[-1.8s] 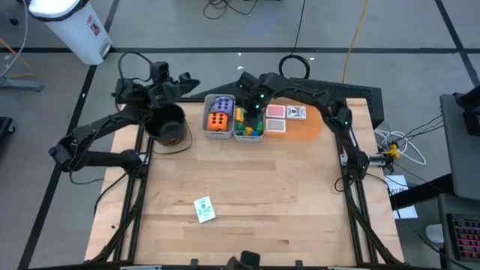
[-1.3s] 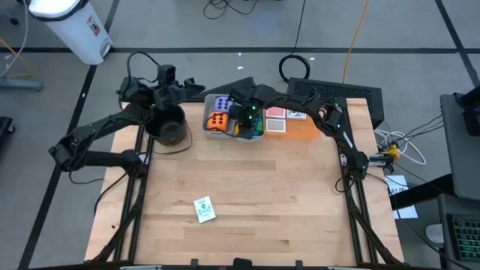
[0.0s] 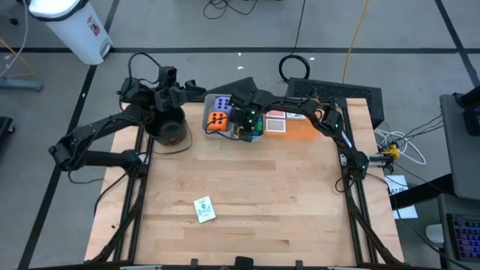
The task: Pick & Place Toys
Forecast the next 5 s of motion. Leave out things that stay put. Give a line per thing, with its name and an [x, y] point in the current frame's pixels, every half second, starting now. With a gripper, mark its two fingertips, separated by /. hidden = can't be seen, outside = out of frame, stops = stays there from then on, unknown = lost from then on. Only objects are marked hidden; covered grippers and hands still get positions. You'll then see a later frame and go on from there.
robot's left gripper: [206, 91]/[198, 94] [206, 90]/[198, 93] [208, 90]/[201, 93] [203, 124]/[195, 130] [202, 149]/[202, 154] [202, 172]/[207, 174] [210, 204]/[219, 204] [201, 209]/[212, 207] [194, 203]/[208, 201] [191, 203]/[210, 200] [194, 208]/[212, 204]
robot's right gripper: [242, 136]/[243, 129] [241, 126]/[242, 117] [227, 115]/[231, 107] [225, 128]/[229, 118] [239, 147]/[243, 137] [266, 149]/[269, 139] [277, 158]/[279, 148] [277, 160]/[279, 150] stops

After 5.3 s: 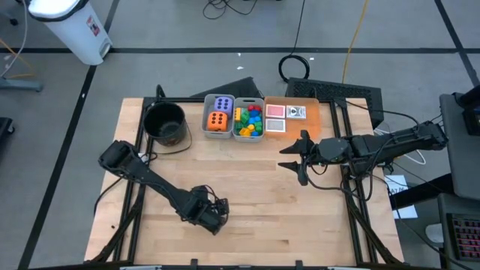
blue and white card deck: hidden hidden hidden hidden [204, 209] [204, 209] [204, 209] [205, 209] [217, 200] [232, 189] [247, 177]
robot's left gripper: [201, 210]/[219, 207] [193, 216]/[210, 210] [192, 210]/[210, 204] [192, 211]/[209, 205] [194, 210]/[211, 204] [194, 210]/[211, 205] [197, 211]/[212, 207] [197, 210]/[212, 208] [206, 193]/[221, 192] [231, 167]/[241, 172] [249, 172]/[250, 175]
robot's right gripper: [278, 164]/[279, 153] [278, 164]/[279, 153] [279, 164]/[280, 153] [279, 164]/[280, 153] [279, 164]/[280, 153] [279, 164]/[280, 153] [279, 164]/[280, 153] [279, 164]/[280, 153] [279, 164]/[280, 153] [278, 174]/[276, 162] [279, 173]/[275, 160]

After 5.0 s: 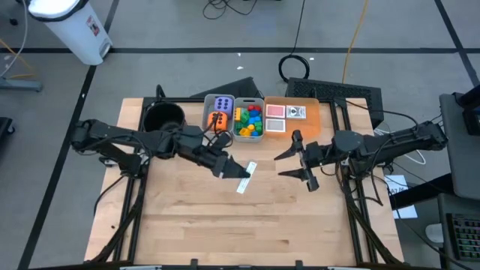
blue and white card deck: [247, 177] [255, 186] [258, 187] [258, 183] [258, 182] [258, 182] [267, 154] [276, 126] [285, 105] [291, 114] [297, 122]
robot's left gripper: [249, 172]/[250, 175] [260, 184]/[259, 184] [263, 187]/[262, 186] [262, 184]/[262, 182] [263, 183]/[262, 182] [265, 173]/[262, 171] [261, 147]/[255, 146] [251, 120]/[243, 120] [235, 90]/[226, 93] [236, 94]/[227, 97] [238, 99]/[230, 102]
robot's right gripper: [279, 173]/[275, 160] [271, 173]/[266, 161] [271, 181]/[264, 169] [270, 185]/[264, 175] [266, 182]/[264, 179] [267, 181]/[265, 178] [275, 149]/[274, 146] [276, 113]/[277, 111] [291, 103]/[292, 103] [299, 115]/[301, 116] [296, 120]/[297, 121]

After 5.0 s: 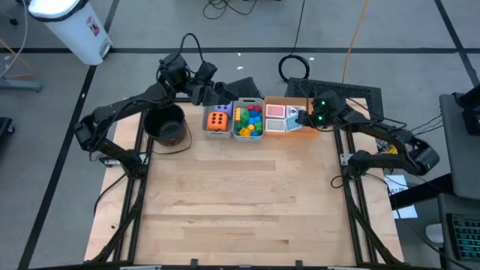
robot's left gripper: [238, 99]/[230, 102] [238, 100]/[230, 103] [238, 100]/[230, 103] [238, 100]/[230, 103] [238, 100]/[230, 103] [230, 82]/[223, 87] [187, 65]/[190, 74] [161, 82]/[168, 89] [155, 97]/[164, 100] [146, 104]/[158, 105] [159, 113]/[169, 112]
robot's right gripper: [296, 120]/[297, 121] [296, 121]/[298, 122] [296, 120]/[300, 122] [296, 119]/[301, 121] [303, 110]/[307, 112] [303, 87]/[305, 88] [321, 80]/[321, 79] [325, 90]/[325, 90] [315, 107]/[315, 107] [320, 113]/[320, 113] [313, 119]/[313, 119]

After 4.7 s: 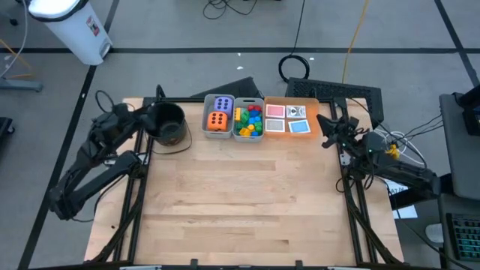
robot's left gripper: [148, 106]/[159, 106] [163, 114]/[172, 114] [173, 114]/[181, 123] [180, 119]/[186, 136] [187, 130]/[191, 147] [190, 135]/[194, 152] [191, 136]/[194, 151] [189, 132]/[193, 147] [188, 132]/[193, 144] [190, 137]/[192, 141] [191, 138]/[191, 138]

